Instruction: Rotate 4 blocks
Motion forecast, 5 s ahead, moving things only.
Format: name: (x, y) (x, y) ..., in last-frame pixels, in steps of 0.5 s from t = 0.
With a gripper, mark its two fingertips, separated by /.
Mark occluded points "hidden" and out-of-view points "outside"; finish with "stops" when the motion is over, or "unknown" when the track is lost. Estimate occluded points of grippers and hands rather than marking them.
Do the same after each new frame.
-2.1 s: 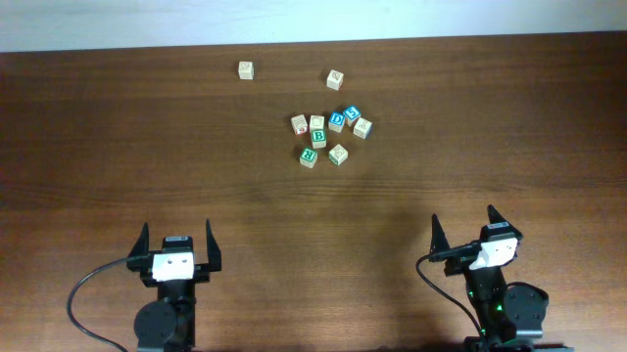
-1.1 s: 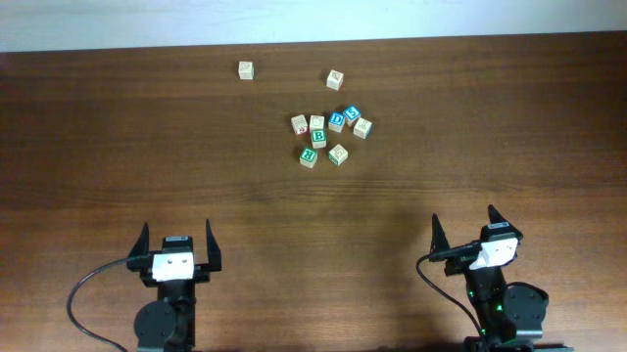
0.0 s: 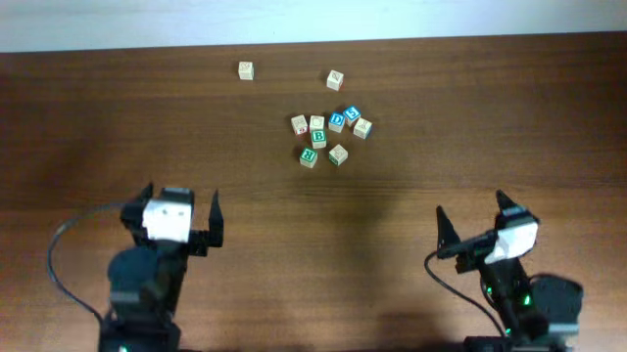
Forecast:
cream picture block: (338, 154) (338, 154) hidden hidden hidden (351, 192) (348, 197) stops
green R block: (309, 157) (309, 157) (309, 157) (309, 157) (309, 157) (309, 157) (308, 158) (312, 165) (326, 194) (321, 199) (321, 199)
robot's left gripper: (154, 185)/(213, 192) (201, 129)/(249, 141) (228, 120)/(262, 123) (196, 133)/(232, 122) (195, 133)/(232, 122) (195, 134)/(232, 123) (178, 134)/(219, 122) (152, 136)/(195, 123) stops
robot's right gripper: (440, 207)/(494, 192) (424, 147)/(468, 141) (351, 129)/(378, 120) (326, 159)/(346, 148) (338, 167)/(348, 164) (339, 198)/(356, 196) (294, 137)/(321, 139) (305, 154)/(316, 156) (315, 191)/(326, 190) (308, 178)/(330, 173) (355, 129)/(376, 115)

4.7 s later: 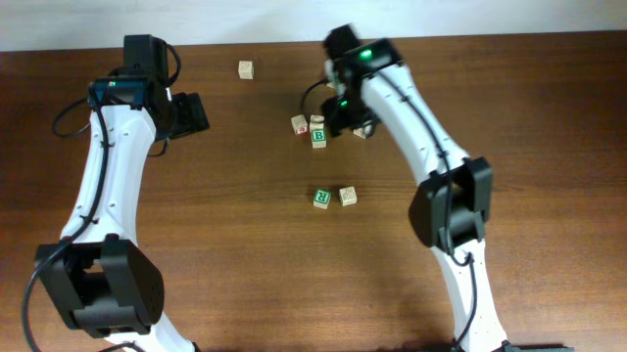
green R block: (321, 199) (321, 199) (321, 199) (321, 199) (321, 199) (321, 199) (321, 199) (321, 199) (321, 199) (327, 199) (334, 198)
cream block with blue side: (362, 128) (362, 128) (364, 152) (367, 187) (365, 198) (365, 198) (365, 198) (365, 198) (365, 198) hidden hidden
green B block: (318, 139) (318, 139) (318, 139) (318, 139) (318, 139) (318, 139) (317, 140) (306, 168) (301, 195) (310, 201) (317, 197)
robot's right gripper: (335, 130)/(362, 121) (356, 133)/(369, 123) (372, 170)/(378, 169) (361, 191)/(373, 189) (354, 150)/(379, 145) (336, 104)/(361, 102) (304, 135)/(325, 132) (314, 142)/(322, 141) (289, 200)/(297, 199) (303, 195)/(311, 194) (307, 195)/(325, 192)

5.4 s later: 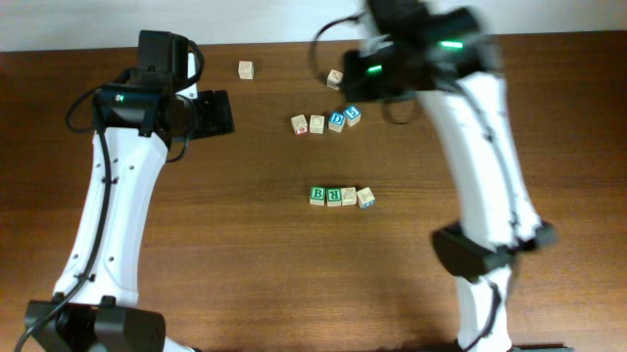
robot's left gripper: (180, 125)/(226, 117) (220, 143)/(259, 140) (227, 144)/(266, 140) (229, 144)/(268, 139) (242, 144)/(264, 141) (288, 179)/(288, 179) (300, 186)/(300, 186) (307, 193)/(307, 193) (313, 195)/(313, 195) (304, 192)/(304, 192) (305, 187)/(305, 187)
robot's right gripper: (344, 87)/(368, 86) (398, 184)/(399, 184) (372, 212)/(372, 212) (365, 210)/(366, 210) (368, 209)/(369, 209) (379, 194)/(379, 194) (374, 199)/(374, 199) (372, 197)/(372, 197) (370, 196)/(370, 196) (375, 195)/(375, 195) (375, 195)/(375, 195)

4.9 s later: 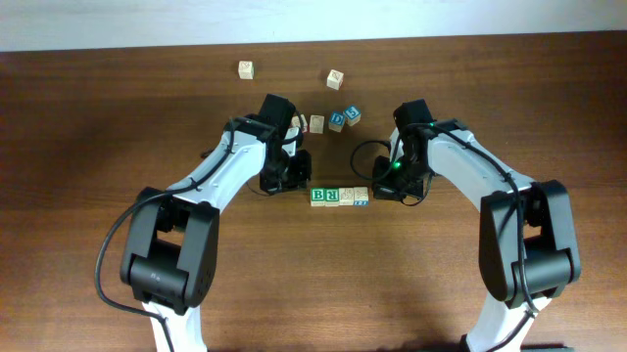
cream picture block: (346, 197) (346, 197) (346, 197) (348, 197) (349, 197) (349, 197) (346, 196) (345, 195) (337, 192) (330, 189) (323, 187)
green R block: (332, 198) (332, 198) (333, 198) (334, 198) (335, 198) (335, 197) (332, 196) (330, 196) (323, 194) (317, 193) (314, 192)
cream block with blue side: (361, 197) (361, 197) (361, 197) (362, 197) (363, 196) (364, 196) (360, 195) (360, 193) (351, 189) (343, 185) (332, 183)
green B block: (317, 198) (317, 198) (318, 198) (319, 198) (320, 198) (321, 198) (317, 197) (316, 197) (309, 196) stops
robot's left gripper: (305, 187)/(305, 187) (307, 192)/(307, 192) (311, 195)/(311, 195) (309, 196)/(309, 196) (314, 198)/(314, 198) (314, 197)/(314, 197) (311, 197)/(311, 197) (310, 197)/(310, 197) (303, 197)/(303, 197) (299, 197)/(299, 197) (296, 198)/(296, 198)
robot's right gripper: (375, 196)/(376, 196) (375, 195)/(375, 195) (375, 196)/(375, 196) (375, 197)/(376, 198) (375, 197)/(375, 197) (373, 194)/(373, 195) (369, 196)/(369, 196) (368, 194)/(369, 194) (358, 188)/(358, 188) (349, 184)/(350, 184) (326, 179)/(327, 179)

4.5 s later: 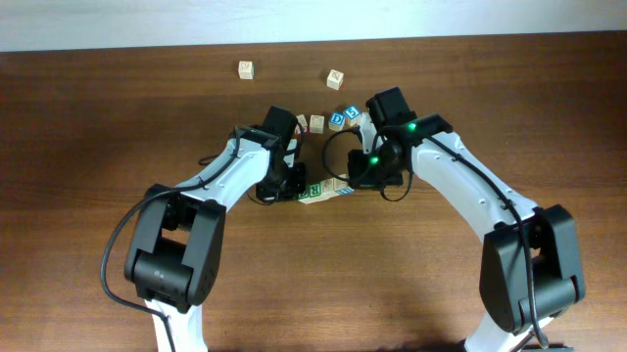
cream picture block: (329, 189) (323, 187) (316, 186) (310, 185) stops
cream block with blue side: (343, 185) (332, 183) (321, 181) (311, 178) stops
robot's left gripper: (299, 197)/(299, 197) (297, 198)/(297, 198) (302, 199)/(302, 199) (274, 177)/(274, 177) (251, 173)/(251, 173) (250, 173)/(250, 173) (243, 148)/(243, 148) (186, 113)/(239, 104) stops
robot's right gripper: (349, 184)/(349, 184) (324, 179)/(324, 179) (319, 180)/(319, 180) (314, 177)/(314, 177) (307, 175)/(309, 175) (306, 171)/(311, 171) (324, 144)/(335, 143) (432, 116)/(502, 108) (452, 86)/(530, 71) (464, 182)/(525, 177) (438, 214)/(489, 209)

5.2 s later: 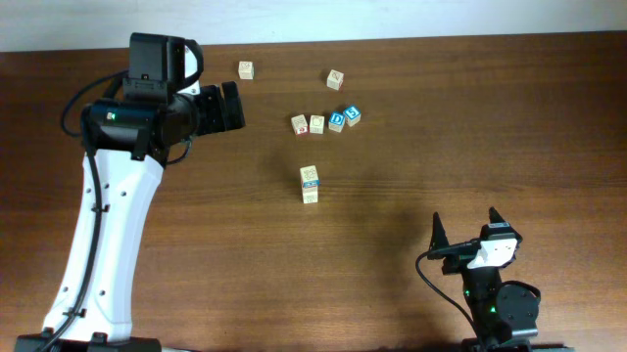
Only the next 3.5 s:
robot's left gripper: (185, 114)/(238, 104) (184, 115)/(237, 105) (156, 133)/(216, 146) (162, 213)/(218, 222) (163, 219)/(217, 226) stops

